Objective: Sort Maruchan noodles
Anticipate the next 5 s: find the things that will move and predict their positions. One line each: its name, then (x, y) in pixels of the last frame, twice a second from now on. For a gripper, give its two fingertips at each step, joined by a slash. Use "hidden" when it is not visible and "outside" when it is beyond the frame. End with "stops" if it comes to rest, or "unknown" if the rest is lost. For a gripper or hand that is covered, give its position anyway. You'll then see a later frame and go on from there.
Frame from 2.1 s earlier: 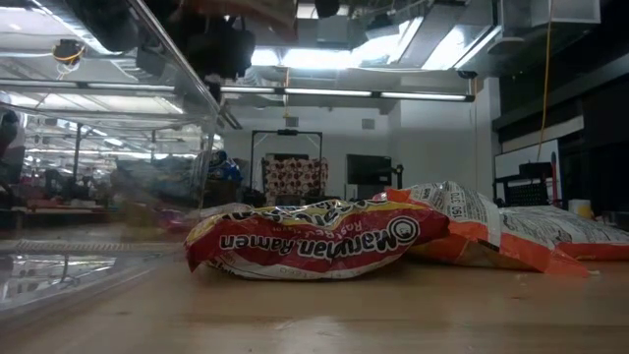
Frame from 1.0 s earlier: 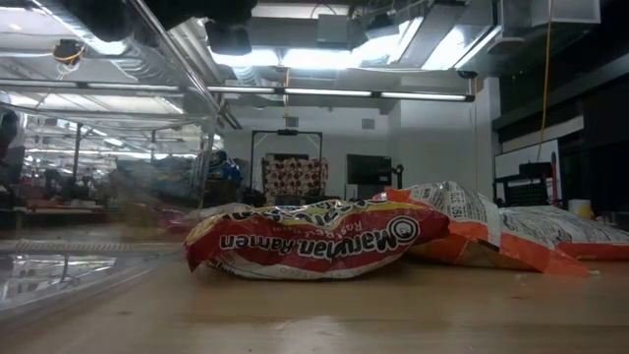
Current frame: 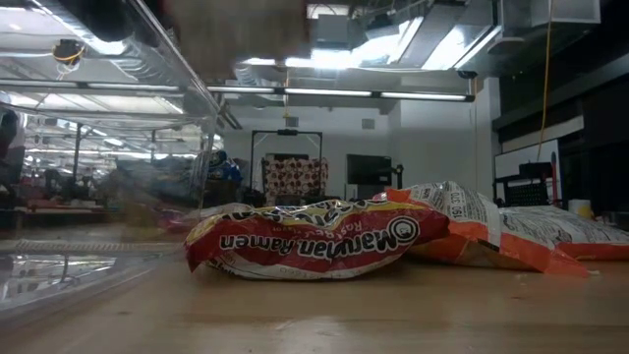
red roast beef Maruchan ramen packet: (314, 240) (314, 240) (314, 240) (314, 240) (310, 240) (303, 241) (298, 241) stops
red and white ramen packet: (240, 31) (234, 162) (232, 214) (231, 214) (230, 214) (230, 214) (231, 213) (232, 199) (222, 159) hidden hidden
robot's left gripper: outside (276, 24)/outside (233, 148)/(241, 123) (224, 172)/(234, 153) (216, 214)/(228, 199) (211, 236)/(223, 221) (215, 229)/(227, 210) (237, 189)/(249, 165) (251, 59)/(257, 29) outside outside
robot's right gripper: outside outside (316, 114)/(303, 115) (271, 188)/(257, 164) (267, 217)/(256, 186) (270, 235)/(256, 200) (270, 238)/(263, 210) (268, 217)/(266, 203) (242, 141)/(242, 130) outside outside

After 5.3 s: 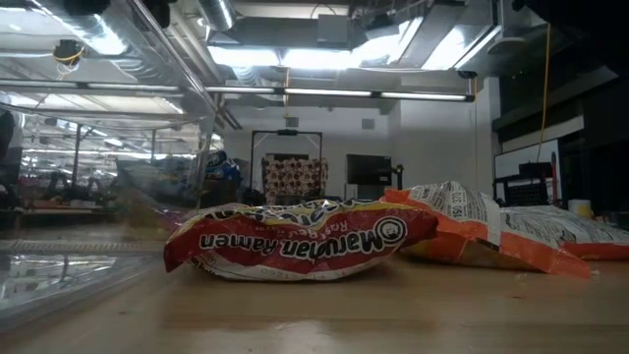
robot's left gripper: outside (205, 8)/outside (202, 16)/outside (164, 40)/(174, 12) (168, 62)/(182, 43) (151, 94)/(168, 79) (161, 135)/(179, 121) (152, 157)/(171, 143) (158, 155)/(177, 141) stops
robot's right gripper: outside outside outside (70, 3)/outside (238, 76)/(234, 76) (275, 172)/(279, 179) (263, 205)/(265, 200) (257, 211)/(257, 207) (252, 186)/(251, 183) (250, 216)/(265, 223) (239, 217)/(253, 226)

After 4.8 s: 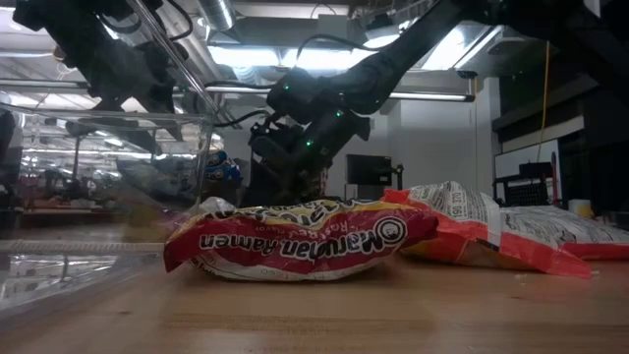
pinkish-red ramen packet: (210, 216) (210, 216) (210, 216) (210, 216) (210, 216) (210, 216) (211, 216) (215, 212) (227, 191) (239, 170) (249, 138)
robot's left gripper: (162, 153)/(180, 139) (162, 153)/(180, 139) (163, 149)/(179, 134) (169, 147)/(185, 133) (155, 171)/(172, 158) (162, 171)/(178, 157) (168, 166)/(184, 152) (168, 166)/(185, 152) (171, 164)/(187, 150) (175, 159)/(190, 147) (194, 141)/(206, 127)
robot's right gripper: (241, 219)/(256, 227) (235, 190)/(248, 203) (232, 111)/(236, 135) (212, 80)/(223, 97) (226, 155)/(239, 167) (232, 183)/(246, 193) (225, 213)/(239, 222) (232, 223)/(233, 223) (228, 181)/(228, 181) (229, 135)/(229, 135) (248, 86)/(248, 86)

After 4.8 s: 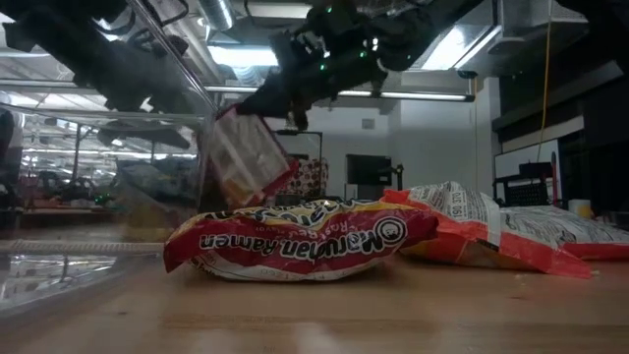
pinkish-red ramen packet: (246, 157) (253, 110) (259, 67) (264, 44) (269, 28) (272, 20) (282, 10) (286, 10) (290, 10) hidden hidden
robot's left gripper: (190, 146)/(203, 132) (205, 127)/(217, 112) (227, 87)/(235, 66) (234, 71)/(239, 51) (245, 45)/(246, 25) (251, 44)/(251, 24) (259, 24)/(258, 2) (264, 26)/(264, 17) (261, 15)/(260, 9) outside outside
robot's right gripper: (238, 110)/(238, 110) (257, 43)/(257, 43) (260, 24)/(260, 24) outside outside outside outside outside outside outside outside

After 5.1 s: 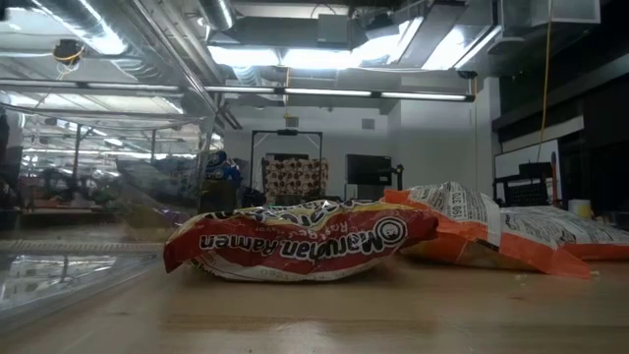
robot's right gripper: outside/(344, 2) (337, 3)/(339, 17) (337, 5)/(339, 19) (336, 3)/(339, 18) (336, 2)/(338, 17) (335, 2)/(337, 16) (328, 11)/(329, 24) (329, 0)/(326, 16) (353, 46)/(349, 59) (364, 149)/(366, 152) (396, 203)/(404, 210)

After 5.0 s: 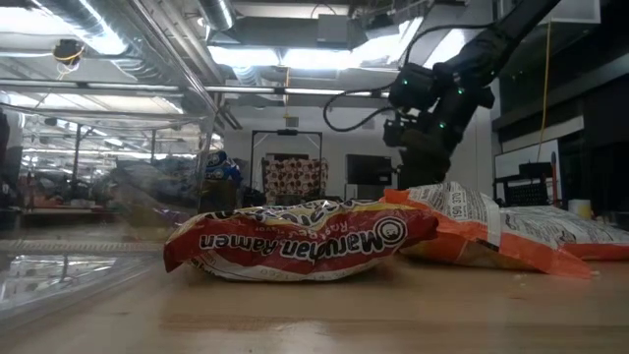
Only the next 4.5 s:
orange ramen packet: hidden hidden hidden hidden hidden hidden hidden (362, 209) (298, 116) (234, 24)
robot's right gripper: (396, 203)/(404, 210) (395, 223)/(404, 229) (394, 220)/(395, 221) (350, 165)/(350, 165) (338, 143)/(339, 144) (374, 217)/(373, 207) (373, 235)/(373, 218) (367, 217)/(367, 216) (325, 153)/(325, 153) outside

